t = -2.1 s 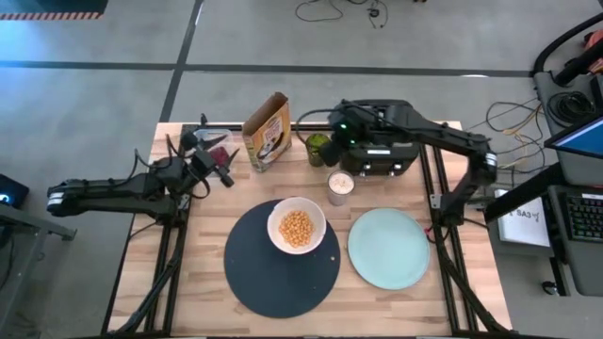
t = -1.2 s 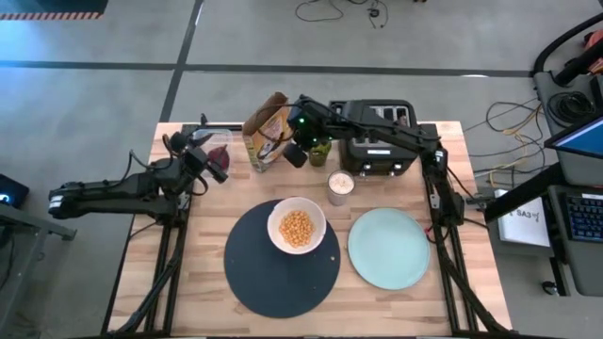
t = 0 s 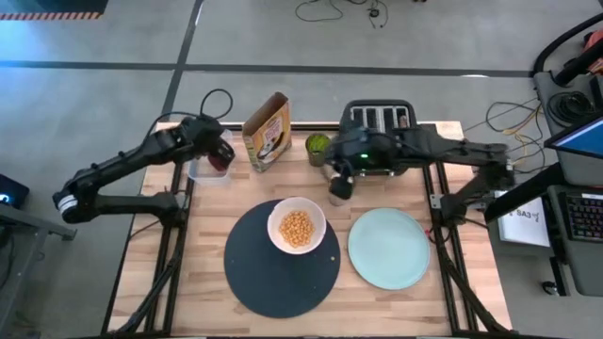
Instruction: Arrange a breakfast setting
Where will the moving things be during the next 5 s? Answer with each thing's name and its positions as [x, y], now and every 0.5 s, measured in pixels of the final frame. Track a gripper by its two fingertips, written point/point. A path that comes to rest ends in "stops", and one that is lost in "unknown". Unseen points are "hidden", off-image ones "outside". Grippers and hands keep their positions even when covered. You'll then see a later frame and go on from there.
slice of brown toast: [403, 130] [403, 130] [403, 130] [403, 130] [403, 130] [403, 130] [403, 130] [403, 129] [406, 123] [404, 146] [398, 179]
robot's right gripper: [325, 158]/[325, 158] [387, 117]/[387, 117] [398, 112]/[403, 110] [399, 116]/[405, 114] [397, 116]/[403, 114] [395, 118]/[398, 116] [395, 118]/[398, 117] [397, 108]/[397, 108] [406, 98]/[406, 98] [376, 124]/[376, 123] [377, 195]/[377, 195]

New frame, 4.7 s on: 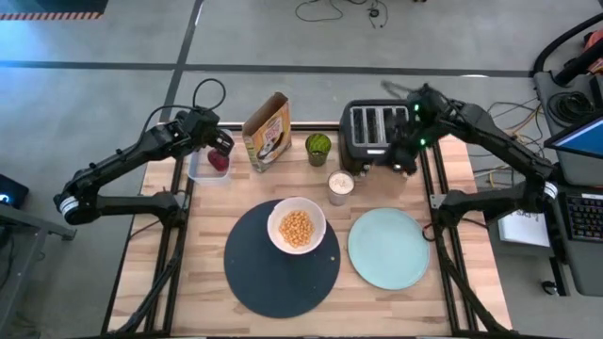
slice of brown toast: [401, 163] [396, 190] [391, 217] [388, 234] [383, 234] stops
robot's left gripper: [215, 129]/[215, 129] [215, 132]/[215, 132] [216, 131]/[216, 132] [216, 131]/[216, 132] [216, 131]/[216, 132] [218, 133]/[218, 133] [217, 143]/[217, 143] [216, 143]/[220, 145] [217, 147]/[227, 152] [208, 150]/[224, 158] [203, 146]/[219, 158]
robot's right gripper: [375, 162]/[375, 162] [376, 210]/[376, 210] [369, 220]/[369, 220] [370, 223]/[370, 222] [369, 222]/[370, 217] [359, 207]/[361, 200] [346, 191]/[347, 184] [347, 186]/[348, 179] [350, 189]/[350, 180] stops

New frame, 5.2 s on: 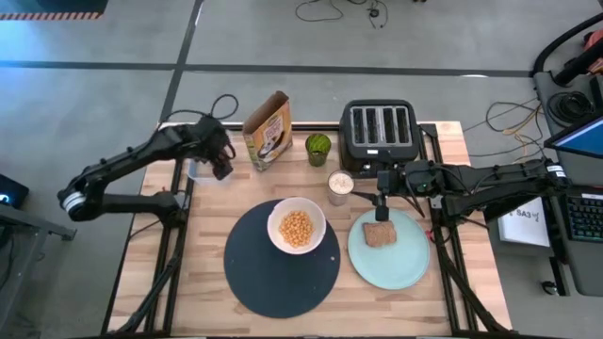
dark red food item: hidden [218, 158] [218, 158] [218, 159] [218, 159] [218, 159] [217, 157] [214, 141] [230, 134] [285, 169] [335, 207]
robot's left gripper: [215, 147]/[225, 161] [203, 143]/[218, 151] [205, 148]/[221, 152] [208, 152]/[224, 155] [210, 152]/[226, 154] [208, 156]/[226, 159] [209, 154]/[224, 157] [200, 133]/[217, 136] [225, 121]/[238, 130] [276, 154]/[288, 172] [330, 193]/[340, 213]
robot's right gripper: [351, 191]/[351, 178] [351, 191]/[351, 178] [352, 193]/[352, 180] [352, 193]/[352, 180] [352, 193]/[352, 180] [352, 193]/[352, 181] [352, 193]/[352, 181] [352, 193]/[352, 181] [358, 203]/[357, 191] [374, 209]/[372, 199] [394, 231]/[389, 222]

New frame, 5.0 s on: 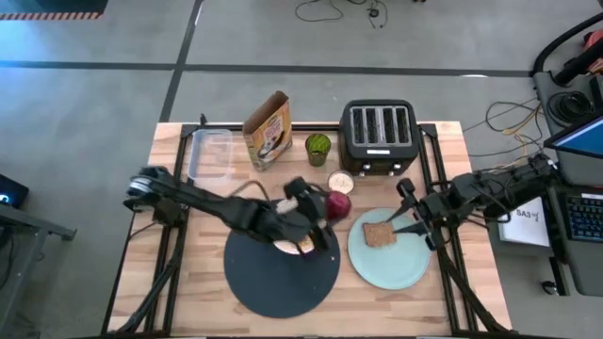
dark red food item: [335, 207] [372, 252] stops
robot's left gripper: [330, 193]/[340, 213] [371, 238]/[375, 260] [373, 243]/[378, 263] [374, 249]/[377, 268] [373, 244]/[377, 265] [372, 240]/[377, 262] [373, 230]/[375, 252] [354, 209]/[351, 227] [323, 179]/[321, 198] [285, 162]/[290, 182] [260, 162]/[268, 181]
robot's right gripper: [394, 231]/[389, 222] [401, 238]/[396, 229] [406, 243]/[400, 235] [405, 243]/[399, 235] [404, 243]/[399, 235] [401, 243]/[396, 235] [390, 228]/[387, 220] [382, 220]/[381, 212] [377, 210]/[377, 201] [361, 173]/[363, 166] [346, 156]/[349, 149]

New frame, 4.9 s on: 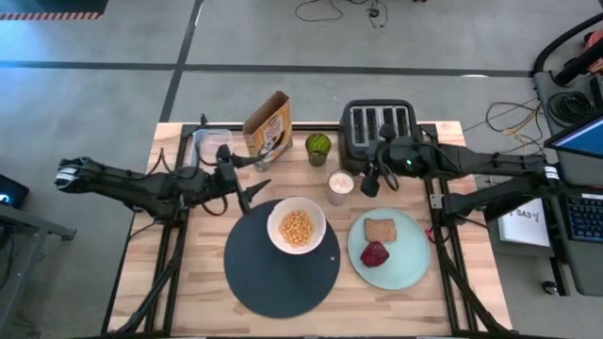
iridescent metal spoon: hidden hidden hidden hidden hidden hidden hidden [318, 145] [299, 171] [276, 198] [258, 210]
robot's left gripper: [262, 159]/[271, 178] [254, 171]/[260, 189] [251, 175]/[257, 193] [253, 175]/[259, 193] [253, 175]/[259, 193] [253, 175]/[259, 193] [253, 175]/[259, 193] [253, 174]/[259, 192] [250, 165]/[257, 184] [247, 176]/[252, 196] [247, 193]/[248, 216]
robot's right gripper: [348, 160]/[351, 152] [332, 151]/[333, 147] [329, 152]/[329, 143] [331, 150]/[330, 143] [327, 151]/[327, 147] [327, 150]/[327, 150] [327, 143]/[327, 143] [325, 135]/[325, 135] [305, 170]/[305, 170] [282, 199]/[282, 199] [265, 215]/[265, 215]

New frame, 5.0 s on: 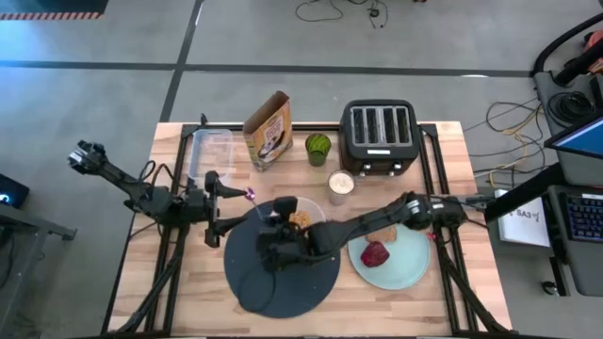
iridescent metal spoon: [258, 210] [250, 226] [253, 244] [256, 250] [256, 251] [255, 249] stops
robot's left gripper: [247, 193]/[248, 216] [246, 198]/[246, 221] [246, 199]/[245, 222] [246, 199]/[245, 222] [246, 199]/[245, 222] [247, 200]/[247, 223] [251, 203]/[251, 226] [258, 211]/[262, 231] [243, 237]/[245, 249] [241, 240]/[241, 241] [242, 228]/[242, 228]
robot's right gripper: [265, 215]/[265, 215] [258, 234]/[258, 234] [261, 251]/[261, 251] [262, 259]/[262, 259] [263, 263]/[263, 259] [270, 256]/[270, 252] [306, 230]/[306, 229] [323, 228]/[323, 226] [343, 212]/[343, 210] stops

